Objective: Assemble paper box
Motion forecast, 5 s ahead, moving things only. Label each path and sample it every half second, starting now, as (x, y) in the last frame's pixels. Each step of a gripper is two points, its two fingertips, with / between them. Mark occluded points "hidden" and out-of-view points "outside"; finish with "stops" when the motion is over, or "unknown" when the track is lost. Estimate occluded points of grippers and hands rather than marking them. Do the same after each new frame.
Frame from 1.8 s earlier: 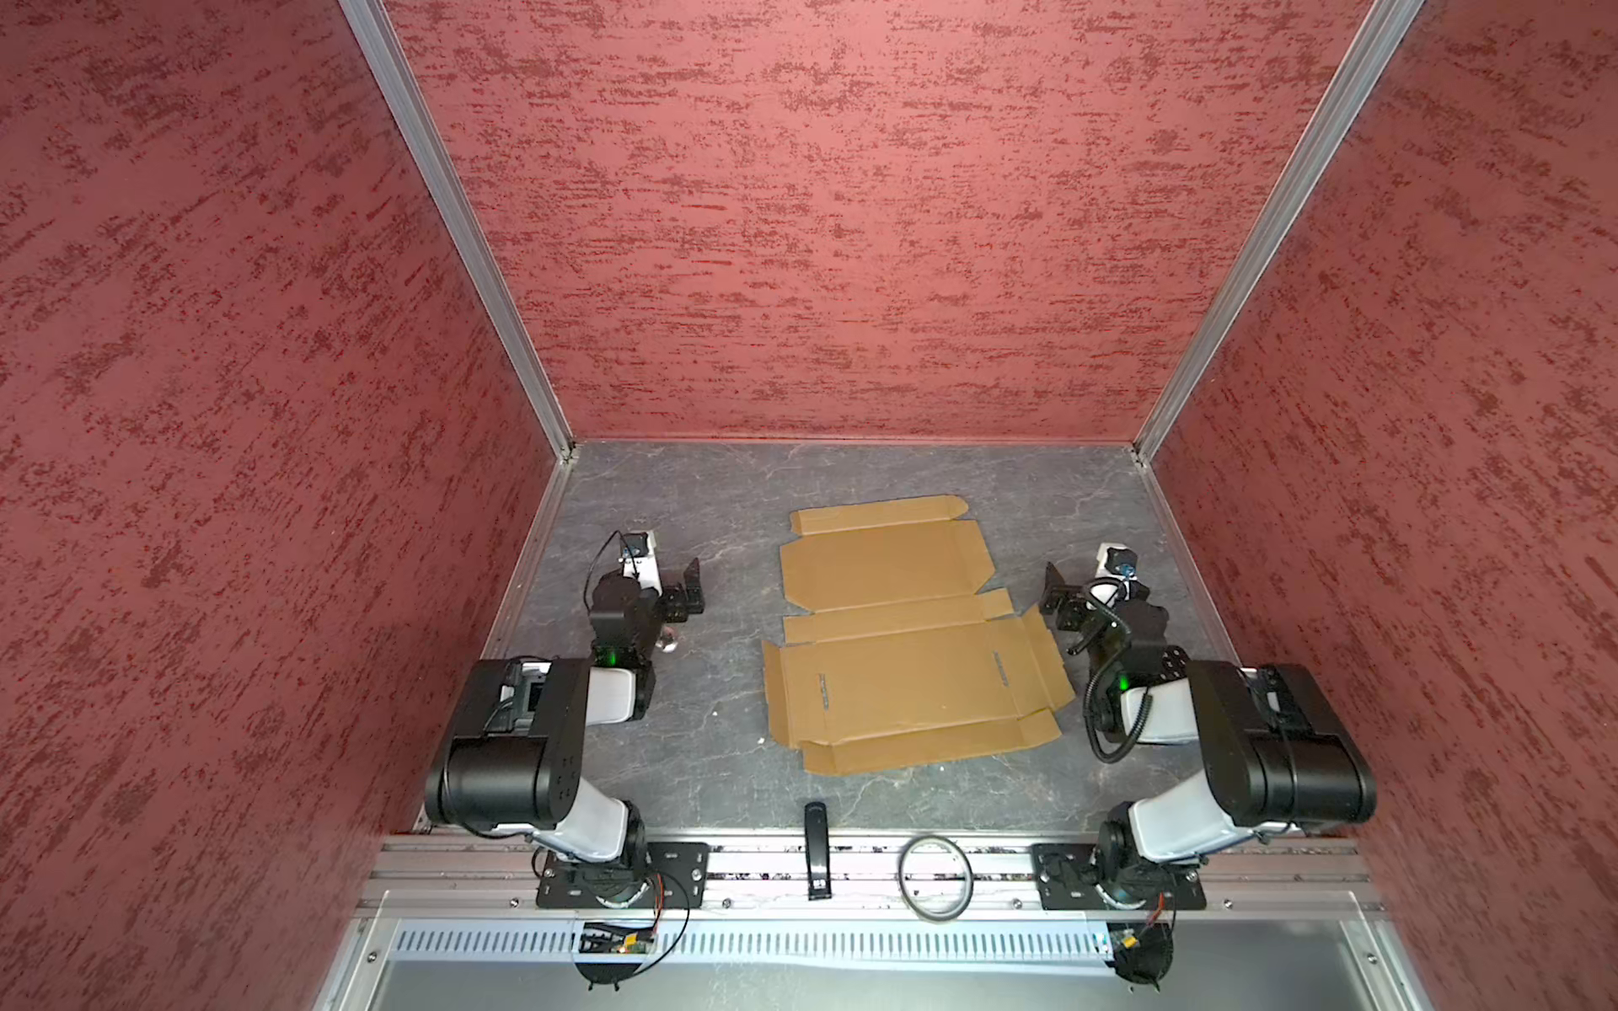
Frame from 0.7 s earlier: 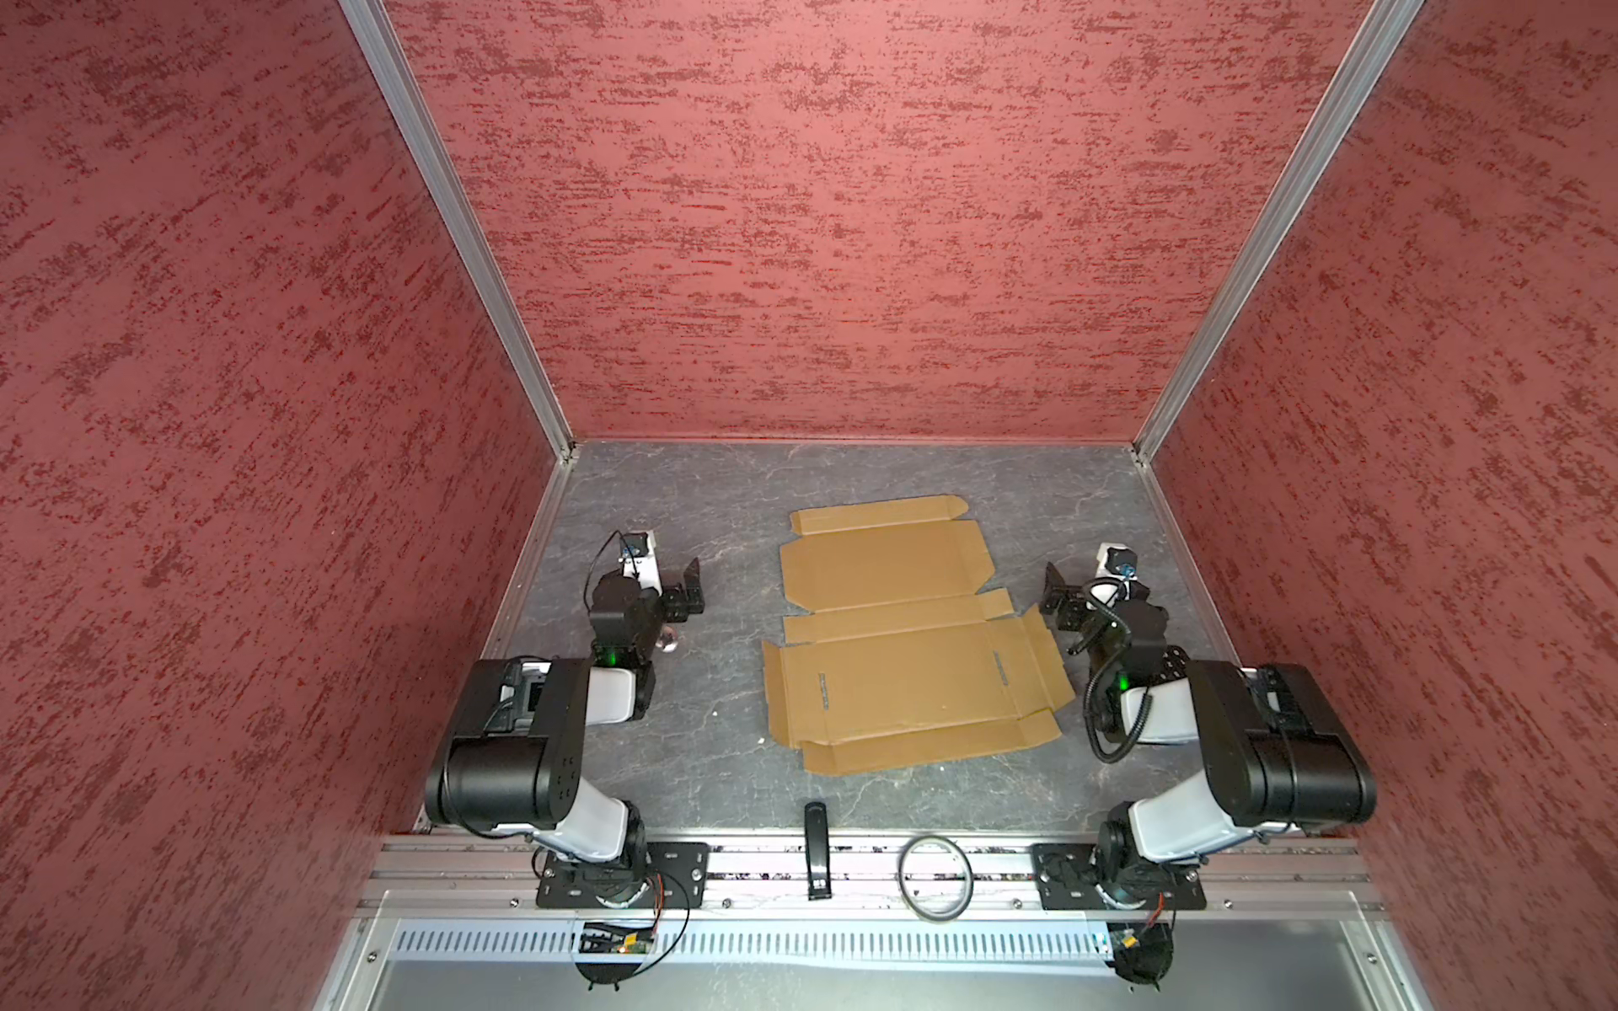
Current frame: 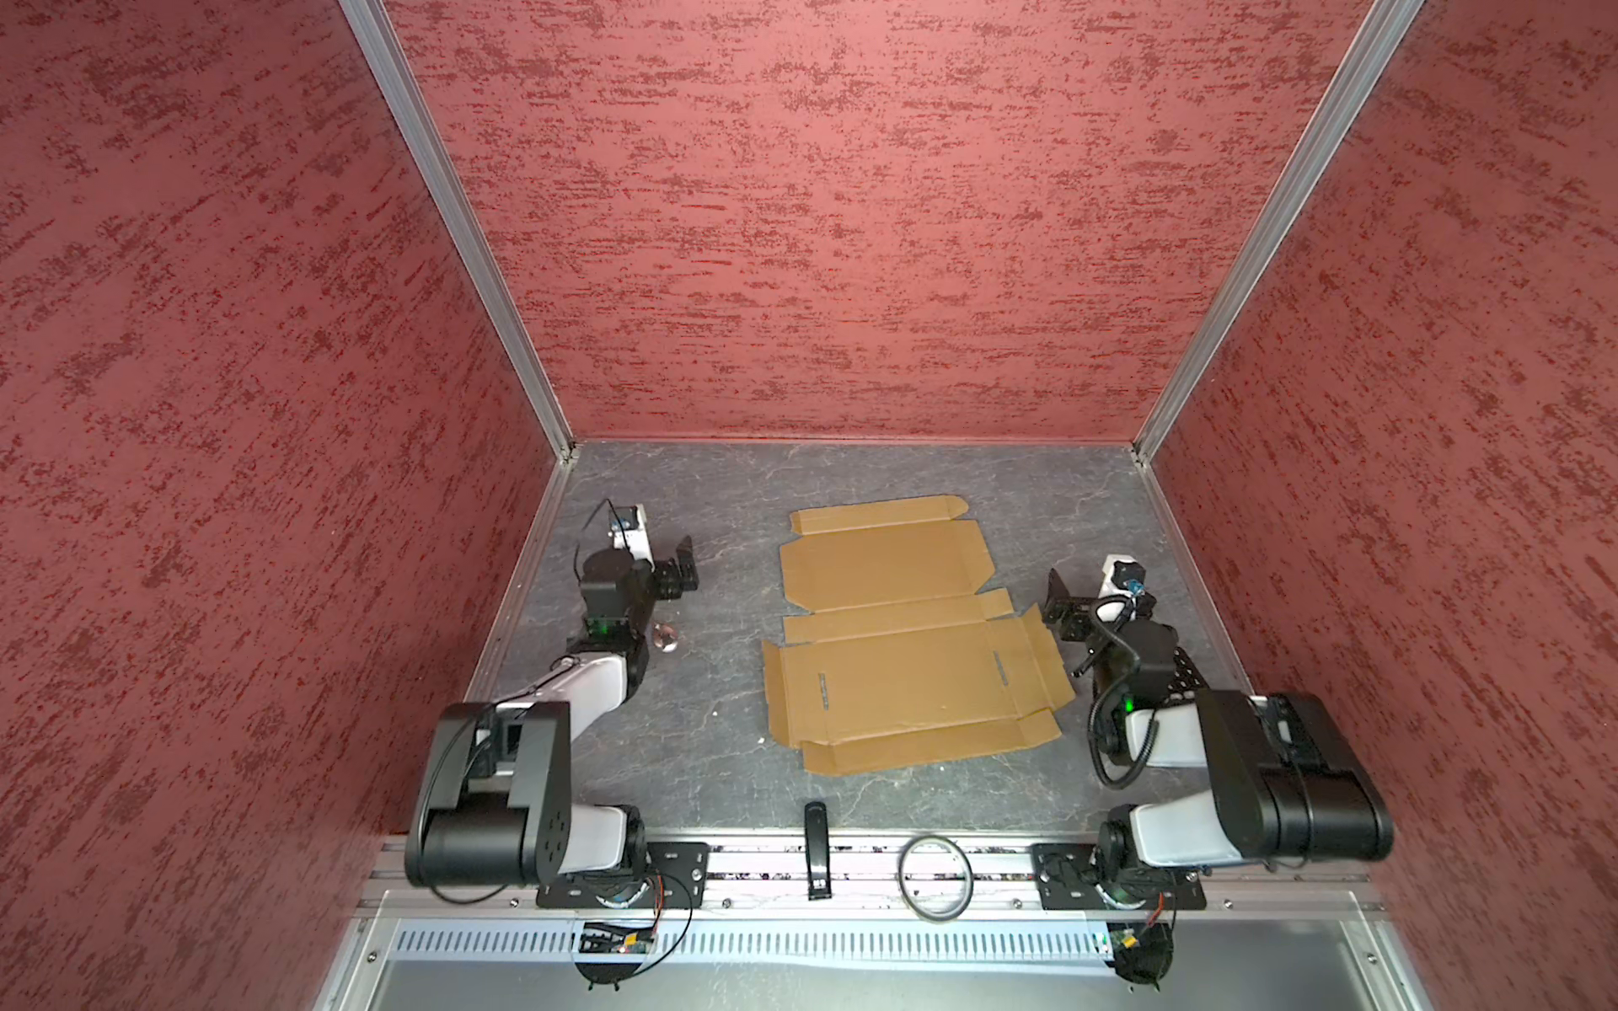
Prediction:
robot's left gripper: (627, 544)/(687, 540) (628, 554)/(680, 528) (688, 561)/(740, 540) (746, 582)/(799, 568) (752, 594)/(804, 580) (762, 598)/(808, 582) (771, 602)/(810, 588) (772, 601)/(806, 588) (785, 592)/(813, 580) (791, 590)/(813, 580) (798, 582)/(806, 578)
robot's right gripper: (1056, 571)/(1116, 576) (1094, 510)/(1155, 527) (1044, 552)/(1090, 575) (1020, 568)/(1072, 586) (984, 562)/(1042, 569) (969, 583)/(1022, 589) (963, 588)/(1009, 594) (955, 589)/(997, 595) stops

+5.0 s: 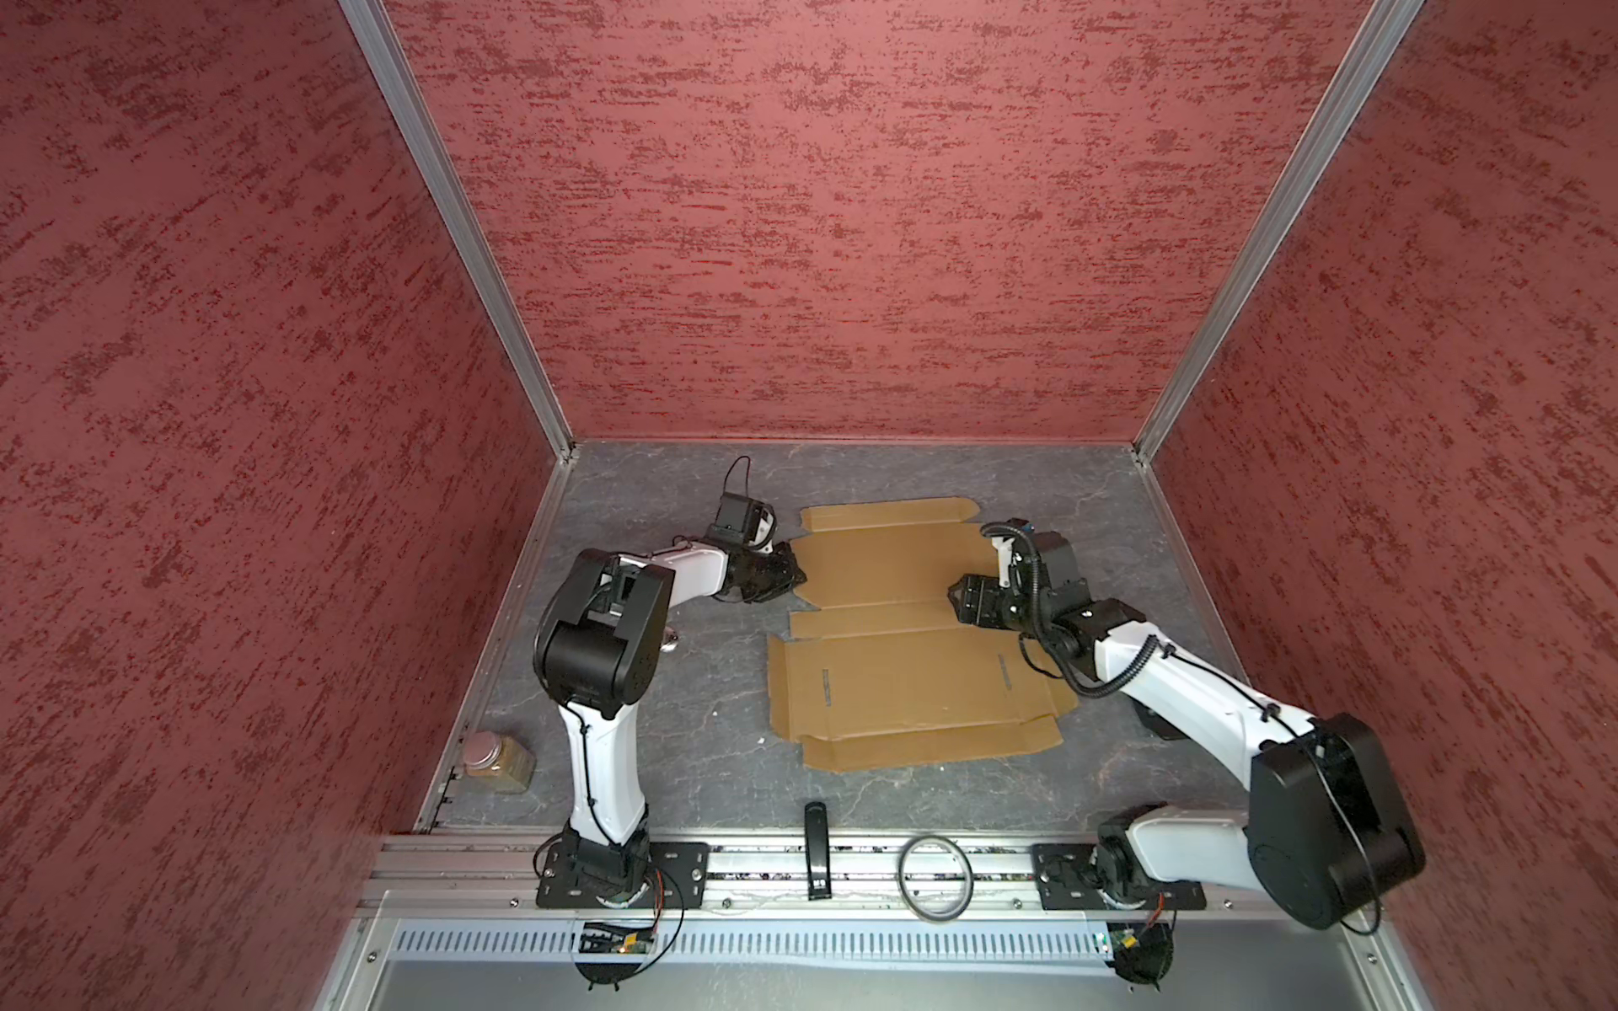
flat brown cardboard box blank: (913, 642) (902, 629) (892, 609) (878, 585) (871, 572) stops
robot's left gripper: (798, 581)/(805, 578) (784, 575)/(788, 572) (775, 567)/(778, 563) (758, 565)/(760, 563) (763, 592)/(769, 579) (752, 597)/(776, 566) (764, 544)/(782, 532) (796, 556)/(809, 550) (794, 567)/(804, 562) stops
robot's right gripper: (949, 593)/(989, 598) (949, 590)/(990, 595) (951, 569)/(992, 576) (951, 569)/(992, 576) (957, 581)/(998, 593) (963, 608)/(1001, 624) (958, 631)/(990, 648) (948, 628)/(976, 645) (946, 632)/(971, 650) (942, 622)/(965, 641) (943, 624)/(956, 634)

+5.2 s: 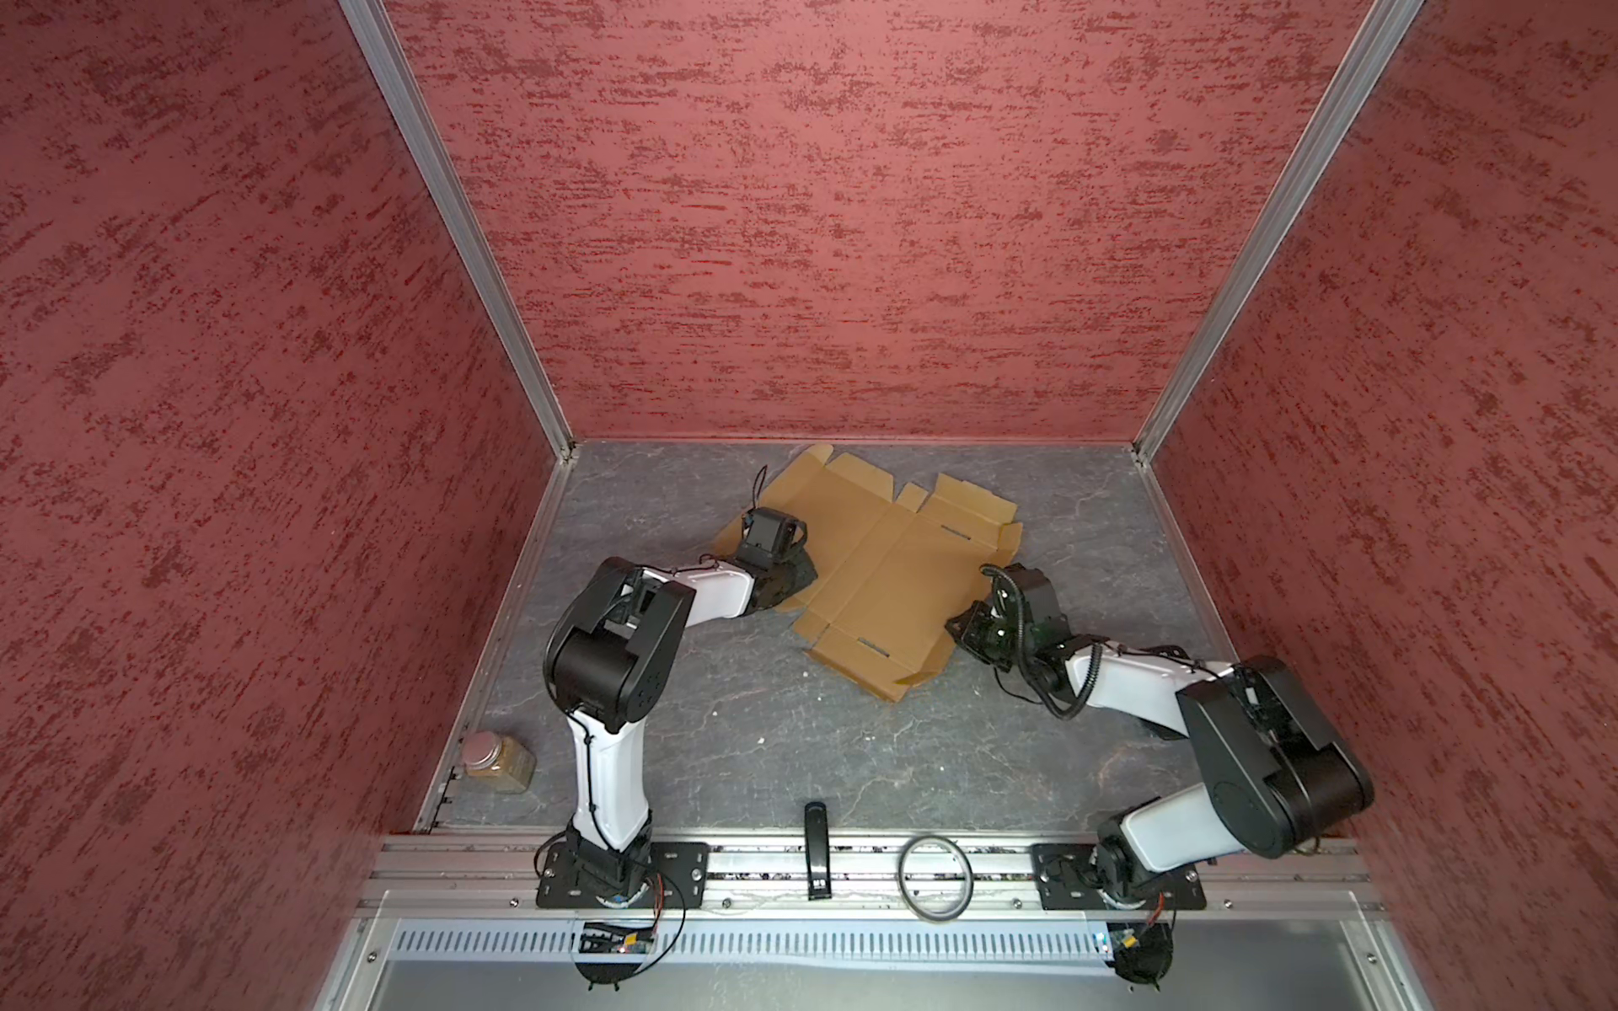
robot's left gripper: (799, 575)/(807, 571) (778, 578)/(797, 567) (756, 532)/(784, 516) (747, 497)/(786, 486) (765, 480)/(805, 478) (784, 477)/(820, 478) (789, 480)/(824, 482) (789, 496)/(826, 498) (789, 504)/(826, 505) (797, 501)/(826, 500) (801, 514)/(822, 513)
robot's right gripper: (946, 625)/(952, 629) (958, 612)/(959, 612) (981, 566)/(981, 566) (984, 563)/(985, 563) (984, 550)/(985, 549) (982, 552)/(982, 551) (973, 546)/(974, 546) (965, 543)/(965, 543) stops

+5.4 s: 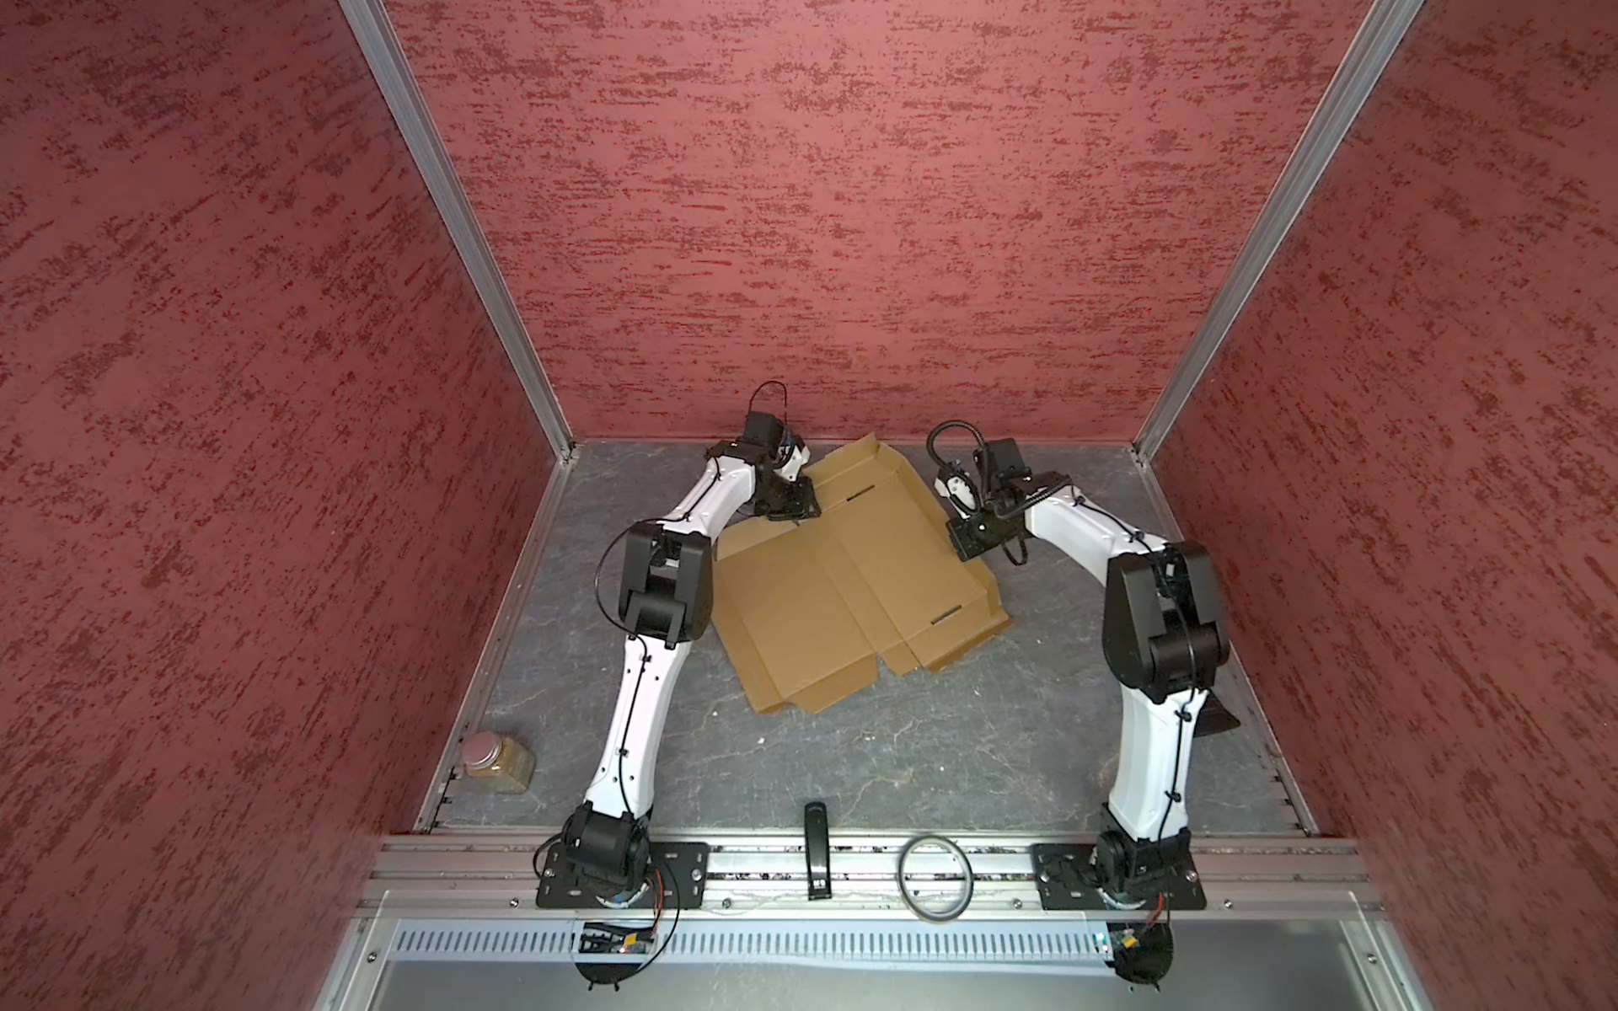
flat brown cardboard box blank: (852, 581) (852, 584) (852, 584) (862, 574) (862, 588) (865, 599) stops
robot's left gripper: (804, 513)/(820, 512) (804, 513)/(816, 513) (804, 511)/(810, 511) (798, 512)/(802, 512) (786, 536)/(791, 535) (774, 563)/(780, 560) (784, 587)/(800, 579) (780, 578)/(802, 568) (778, 564)/(799, 554) (798, 566)/(819, 557) (803, 572)/(824, 564)
robot's right gripper: (958, 543)/(958, 543) (954, 542)/(961, 539) (951, 543)/(964, 537) (956, 528)/(973, 523) (959, 534)/(979, 532) (950, 548)/(970, 551) (914, 555)/(934, 559) (911, 569)/(927, 573) stops

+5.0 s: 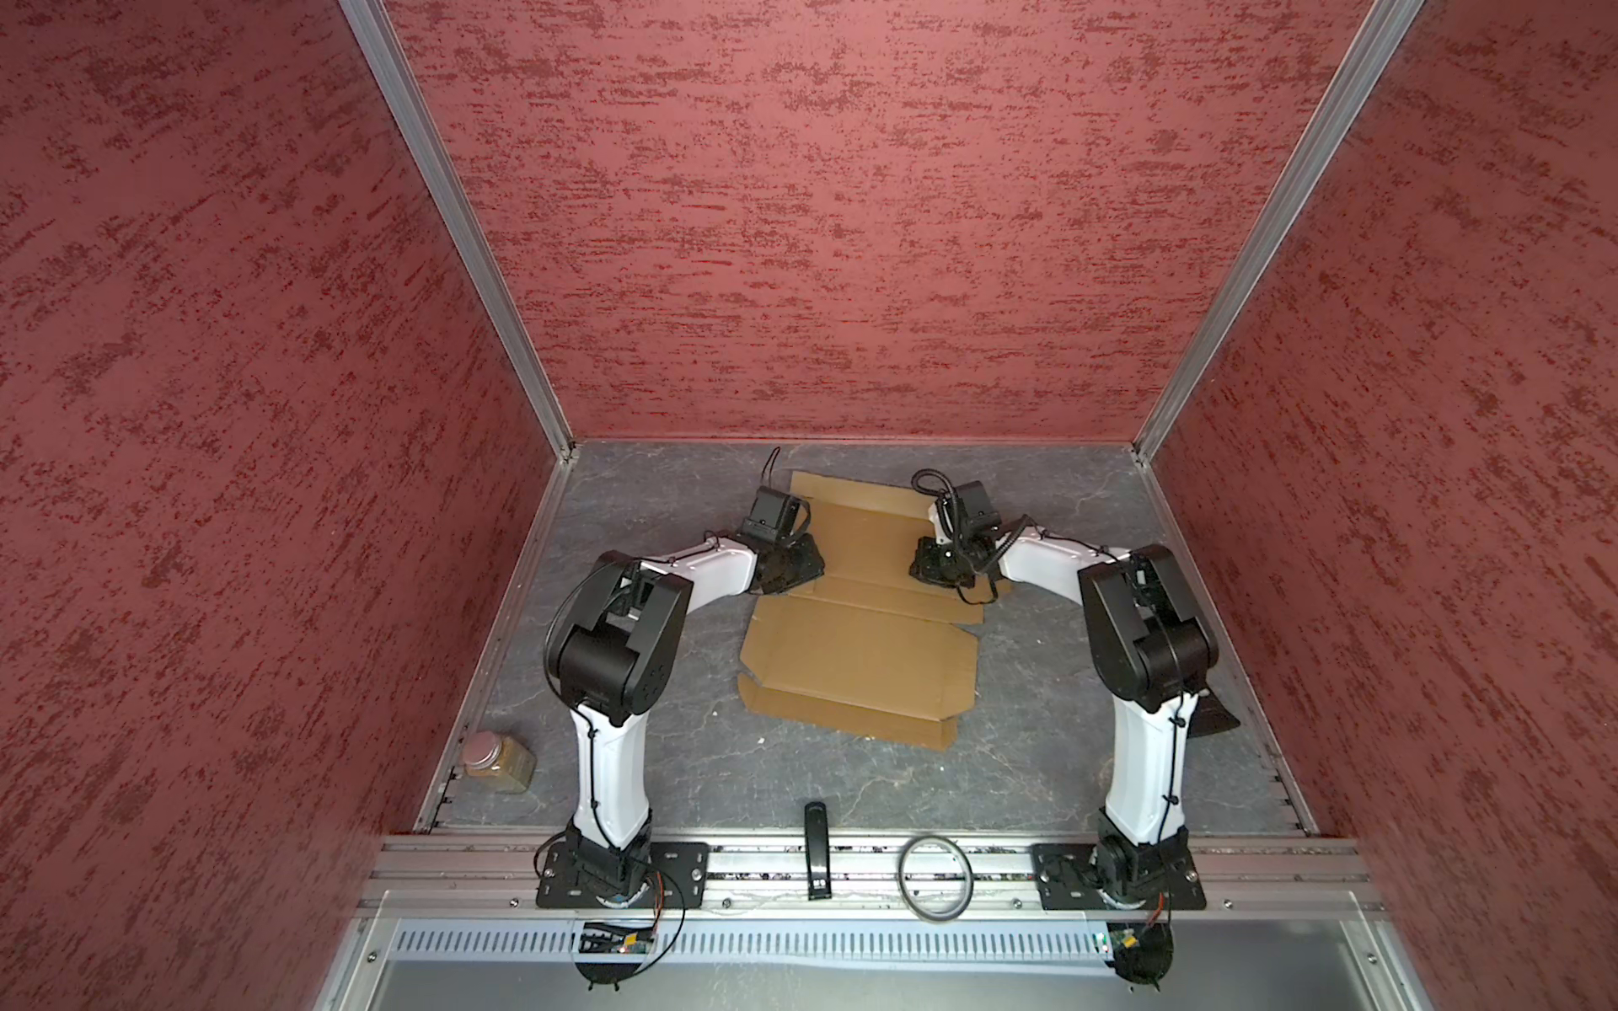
flat brown cardboard box blank: (870, 609) (870, 609) (870, 609) (870, 609) (870, 609) (870, 609) (877, 611) (881, 607) (885, 596) (889, 579) (896, 570)
robot's left gripper: (803, 572)/(824, 564) (787, 542)/(813, 531) (758, 502)/(786, 491) (759, 520)/(785, 512) (761, 515)/(782, 509) (769, 517)/(783, 514) (773, 519)/(777, 518) (780, 502)/(783, 501) (791, 494)/(793, 494) stops
robot's right gripper: (915, 570)/(923, 572) (914, 570)/(924, 572) (916, 569)/(930, 571) (917, 562)/(932, 564) (917, 561)/(931, 562) (915, 551)/(930, 553) (911, 534)/(929, 535) (912, 503)/(933, 496) (904, 486)/(931, 490) (914, 466)/(934, 494) (913, 444)/(922, 478)

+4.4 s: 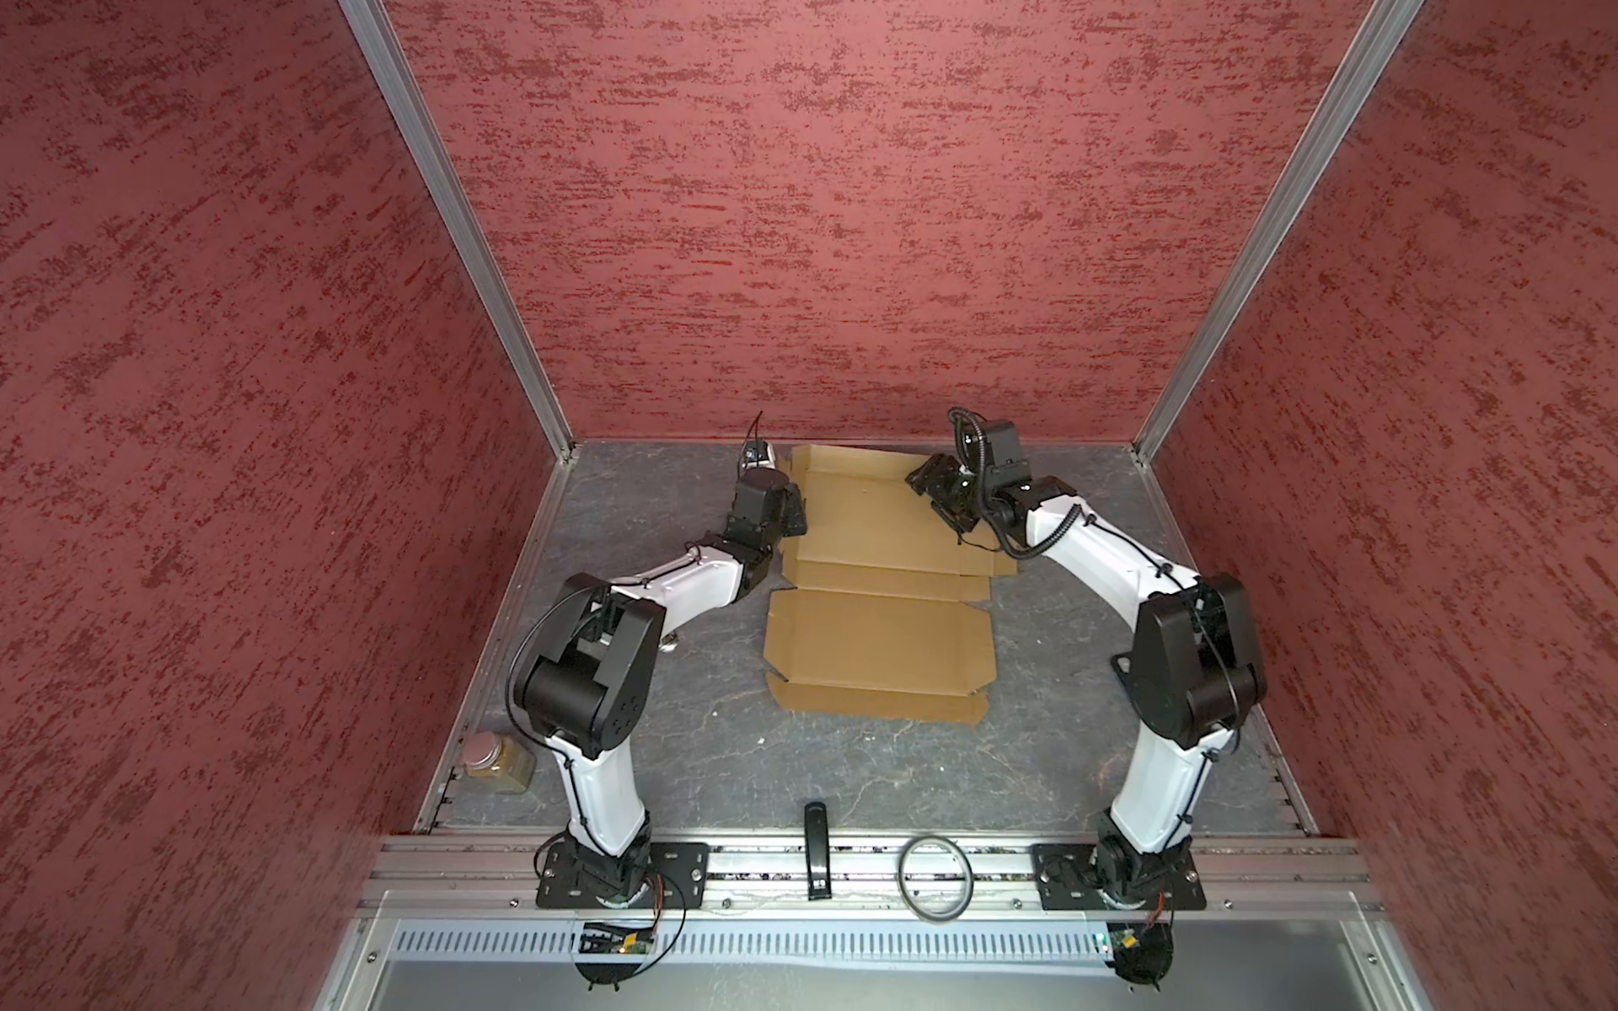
flat brown cardboard box blank: (887, 581) (895, 571) (900, 564) (904, 563) (909, 562) (913, 561) (913, 564) (925, 574) (937, 584) stops
robot's left gripper: (782, 492)/(784, 492) (788, 491)/(789, 491) (793, 489)/(794, 488) (798, 489)/(799, 489) (803, 486)/(805, 486) (807, 484)/(809, 484) (806, 486)/(808, 486) (806, 488)/(809, 488) (797, 488)/(812, 487) (781, 492)/(808, 490) (800, 483)/(839, 472)
robot's right gripper: (913, 477)/(937, 502) (913, 447)/(925, 481) (915, 449)/(922, 484) (929, 420)/(933, 454) (929, 427)/(934, 460) (932, 430)/(935, 457) (932, 438)/(934, 452) (932, 452)/(933, 459) (935, 467)/(935, 469) (935, 464)/(935, 464) (938, 478)/(938, 478)

